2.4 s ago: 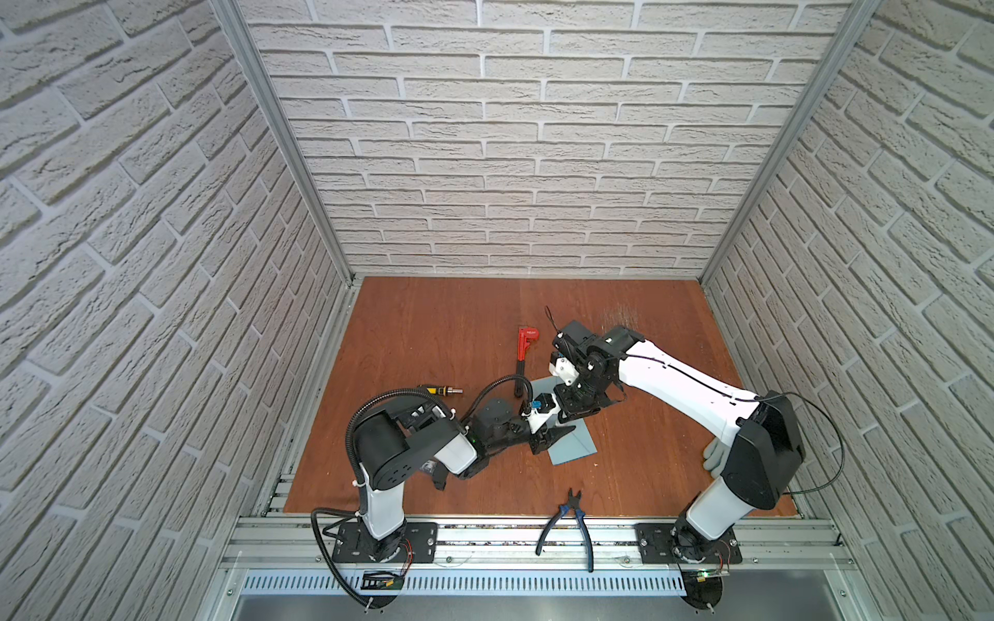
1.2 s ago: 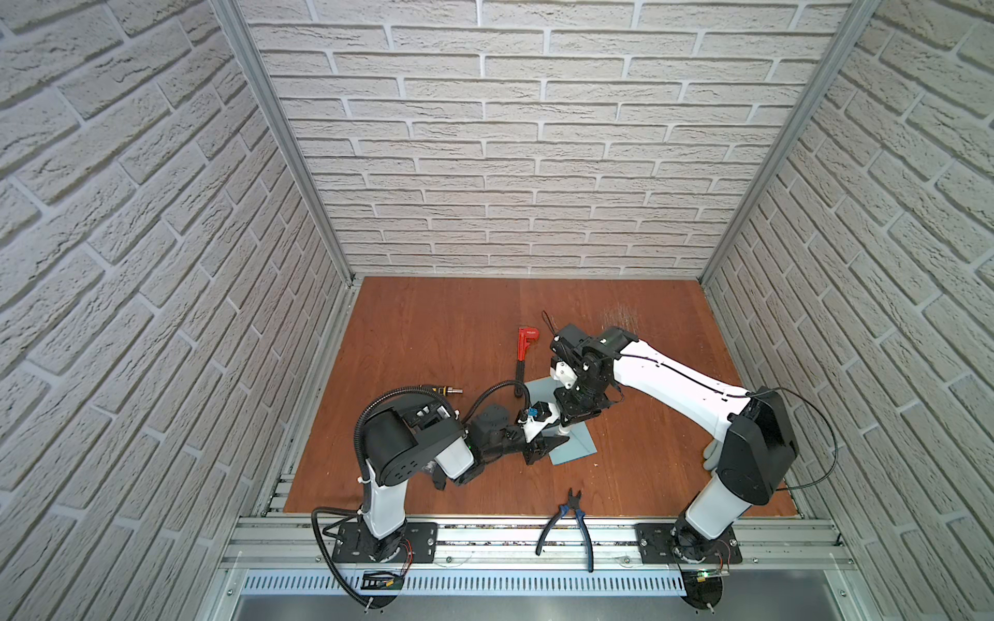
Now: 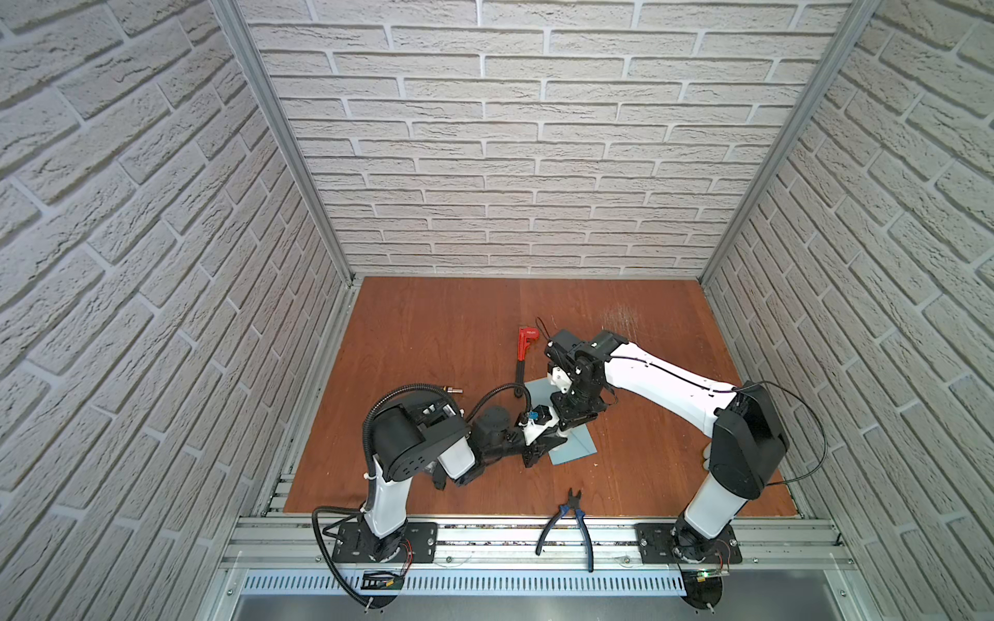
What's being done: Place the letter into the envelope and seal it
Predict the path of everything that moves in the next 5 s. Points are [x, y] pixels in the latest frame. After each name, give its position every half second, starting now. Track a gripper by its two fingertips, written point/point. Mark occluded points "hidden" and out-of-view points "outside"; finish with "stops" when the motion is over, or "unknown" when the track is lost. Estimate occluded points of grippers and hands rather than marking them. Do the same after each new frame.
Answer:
white glue stick: [554, 430] [556, 426] [557, 422] [553, 418] [516, 405] [489, 399] [487, 410] [485, 421] stops
left gripper: [561, 428]/[567, 439] [559, 424]/[566, 434] [557, 419]/[566, 429] [551, 415]/[561, 424] [512, 404]/[523, 410] [482, 400]/[495, 403] [481, 411]/[495, 413] [479, 421]/[495, 423] [497, 390]/[497, 407] [436, 369]/[444, 390] [358, 398]/[400, 382]
right gripper: [556, 424]/[562, 428] [555, 410]/[562, 415] [554, 396]/[561, 402] [561, 381]/[570, 390] [573, 386]/[582, 399] [577, 395]/[586, 411] [576, 397]/[585, 412] [575, 400]/[583, 414] [576, 399]/[584, 415] [626, 379]/[631, 402] [641, 381]/[645, 407]

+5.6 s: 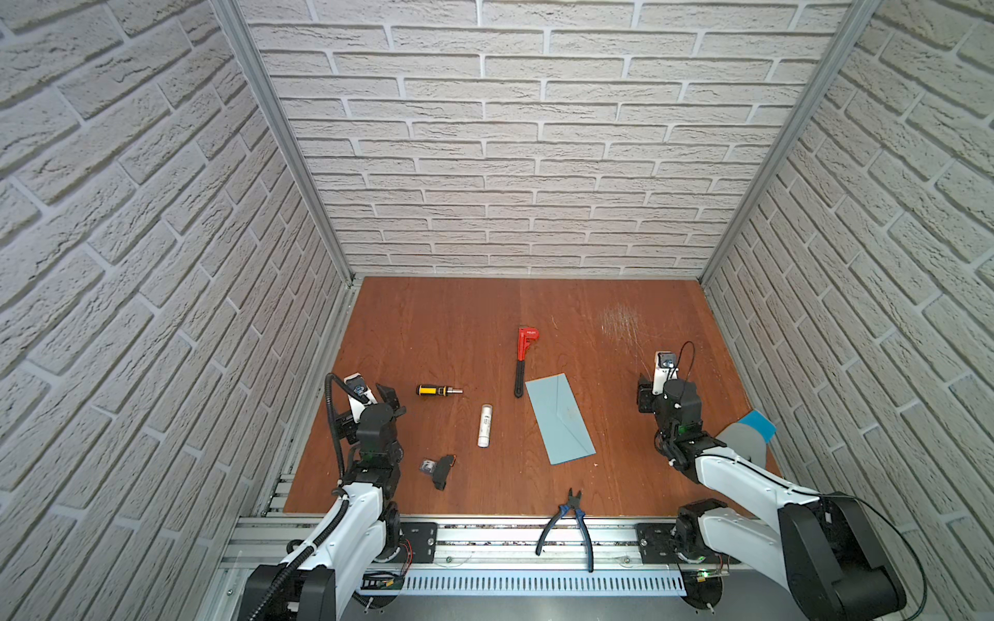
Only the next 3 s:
left gripper: [332, 410]/[381, 385] [332, 404]/[381, 382] [331, 394]/[379, 373] [335, 396]/[382, 373] [353, 370]/[404, 356] stops
right gripper: [641, 377]/[643, 404] [627, 376]/[631, 401] [639, 361]/[641, 388] [629, 366]/[632, 391] stops

